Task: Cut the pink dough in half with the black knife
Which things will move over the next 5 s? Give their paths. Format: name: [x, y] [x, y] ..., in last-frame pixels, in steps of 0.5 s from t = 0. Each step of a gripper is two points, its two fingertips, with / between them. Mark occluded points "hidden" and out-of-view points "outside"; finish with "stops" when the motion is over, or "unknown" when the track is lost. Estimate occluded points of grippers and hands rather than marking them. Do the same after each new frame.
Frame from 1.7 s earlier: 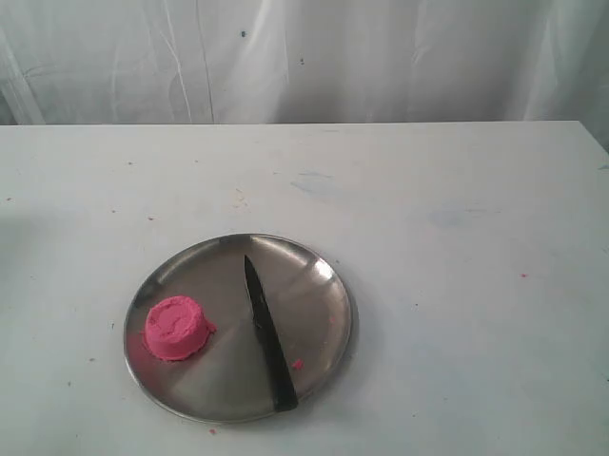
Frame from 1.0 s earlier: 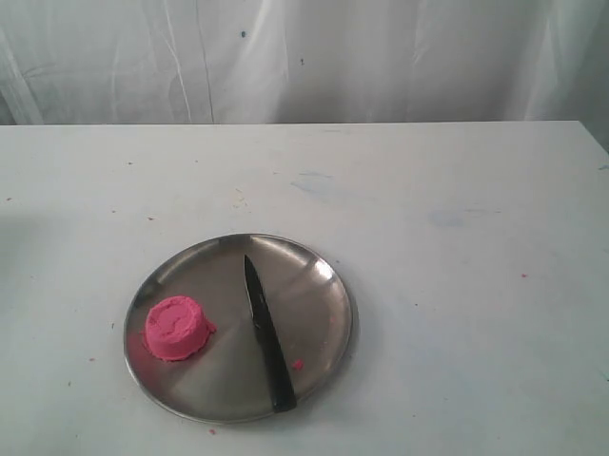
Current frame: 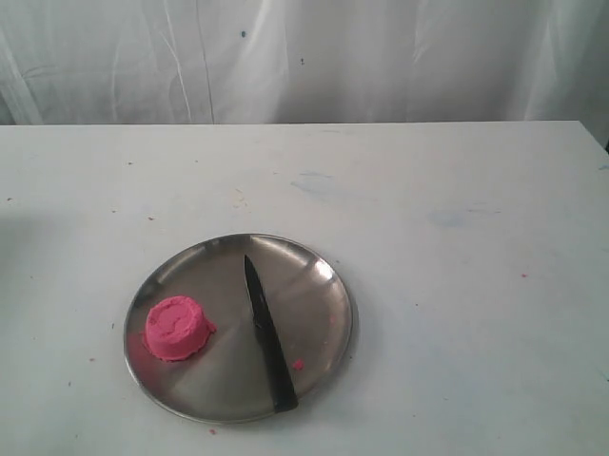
black knife: [268, 336] [268, 336] [268, 336] [268, 336] [268, 336] [268, 336] [268, 336] [262, 337] [248, 334] [247, 307] [239, 255]
robot's right gripper: outside [359, 217]/[359, 217] [344, 132]/[347, 132] [272, 268]/[304, 259] [281, 329]/[311, 322] [273, 340]/[302, 333] [257, 354]/[286, 345] [244, 370]/[275, 360] [250, 361]/[261, 359] [252, 335]/[263, 332] [268, 264]/[279, 257]

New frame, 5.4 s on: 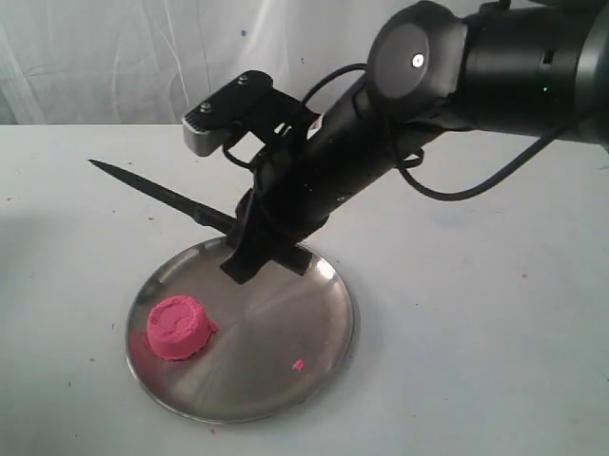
black knife: [204, 214] [100, 195] [11, 209] [18, 212] [28, 210] [36, 178] [8, 112] [0, 125] [32, 146] [69, 170] [97, 191]
robot's right gripper: [231, 248]/[241, 235] [126, 229]/[137, 211] [5, 230]/[18, 207] outside [45, 237]/[57, 213] [64, 215]/[79, 195] outside outside outside [117, 187]/[131, 167] [107, 220]/[123, 199]

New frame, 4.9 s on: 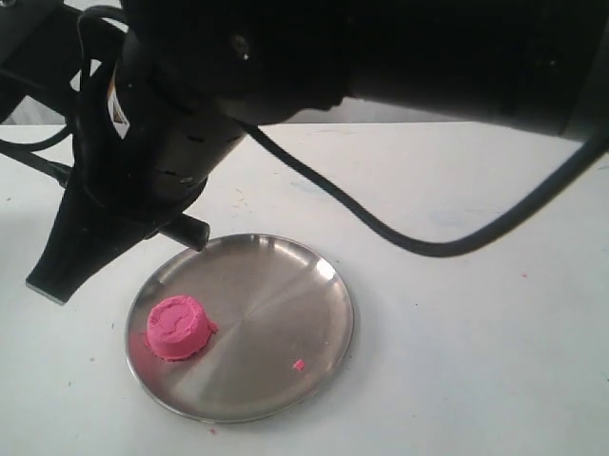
black knife: [98, 189] [95, 199] [128, 216] [179, 256] [201, 284] [205, 312] [211, 316] [231, 264] [247, 222] stops
robot's left gripper: outside [9, 151]/[13, 151] outside [13, 153]/[17, 153] [49, 207]/[52, 207] [87, 228]/[90, 228] [107, 251]/[110, 251] [109, 305]/[112, 307] [125, 327]/[127, 327] [139, 318]/[142, 319] [151, 321]/[154, 322]
robot's right gripper: [111, 216]/[127, 195] [99, 216]/[116, 196] [133, 228]/[148, 208] [182, 270]/[197, 254] [209, 299]/[223, 284] [213, 329]/[227, 315] [216, 343]/[230, 329] [257, 244]/[272, 234] [251, 238]/[266, 228] stops

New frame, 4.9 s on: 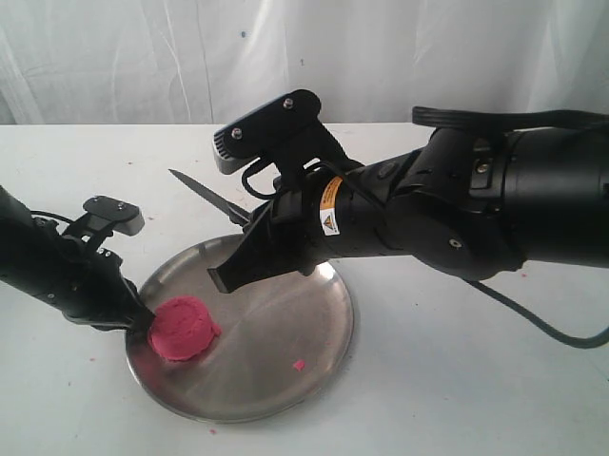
black knife: [247, 222] [247, 222] [247, 222] [247, 222] [248, 220] [249, 219] [268, 227] [284, 256] [272, 289] [266, 305] [262, 318]
pink dough: [182, 329] [205, 336] [205, 336] [206, 336] [218, 331] [230, 325] [237, 322] stops
robot's left gripper: [148, 323]/[151, 324] [174, 323]/[177, 324] [163, 308]/[166, 310] [159, 345]/[161, 347] [169, 355]/[172, 356] [198, 323]/[200, 324] [161, 307]/[164, 308] [140, 274]/[143, 276] [140, 260]/[143, 261] [146, 274]/[150, 275] [146, 272]/[150, 273]
robot's right gripper: [250, 237]/[265, 227] [250, 237]/[265, 227] [250, 237]/[265, 227] [250, 236]/[265, 227] [248, 230]/[264, 221] [248, 229]/[263, 219] [273, 236]/[288, 227] [290, 283]/[304, 271] [280, 314]/[294, 301] [270, 337]/[283, 324] [268, 341]/[281, 327]

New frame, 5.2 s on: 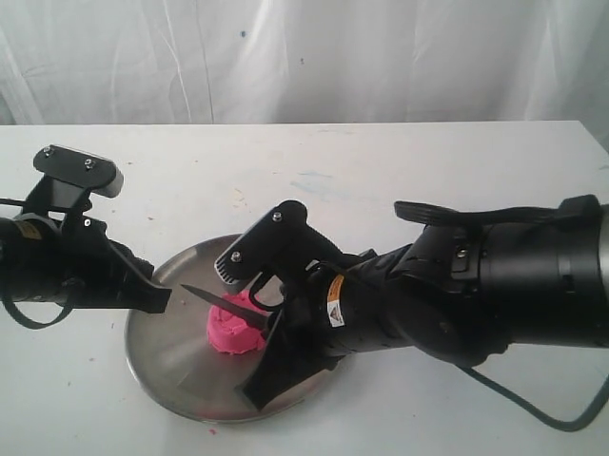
black knife: [261, 323] [269, 328] [276, 332] [276, 332] [276, 332] [276, 332] [276, 332] [276, 333] stops
robot's left gripper: [146, 272]/[150, 273] [148, 277]/[151, 278] [164, 276]/[171, 277] [172, 256]/[178, 258] [194, 240]/[197, 239] [210, 274]/[214, 274] [217, 288]/[221, 288] [215, 286]/[219, 286] [223, 289]/[227, 289] stops
robot's right gripper: [270, 340]/[282, 327] [286, 350]/[298, 337] [287, 352]/[299, 340] [287, 353]/[299, 341] [287, 353]/[299, 341] [287, 353]/[299, 341] [287, 353]/[299, 341] [287, 355]/[299, 343] [288, 354]/[301, 341] [290, 360]/[302, 348] [291, 367]/[303, 354]

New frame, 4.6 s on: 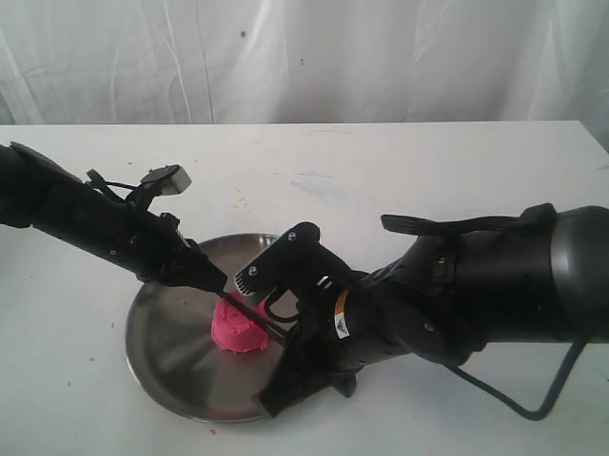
robot's left gripper: [223, 288]/[227, 288] [224, 288]/[228, 289] [224, 294]/[228, 294] [223, 294]/[227, 294] [222, 294]/[226, 294] [219, 301]/[223, 301] stops
robot's right gripper: [291, 363]/[303, 350] [291, 366]/[303, 354] [286, 352]/[299, 340] [288, 359]/[300, 347] [288, 365]/[300, 352] [284, 349]/[297, 337] [287, 359]/[299, 347] [289, 369]/[300, 357] [283, 354]/[296, 342] [284, 355]/[296, 343] [287, 367]/[299, 355]

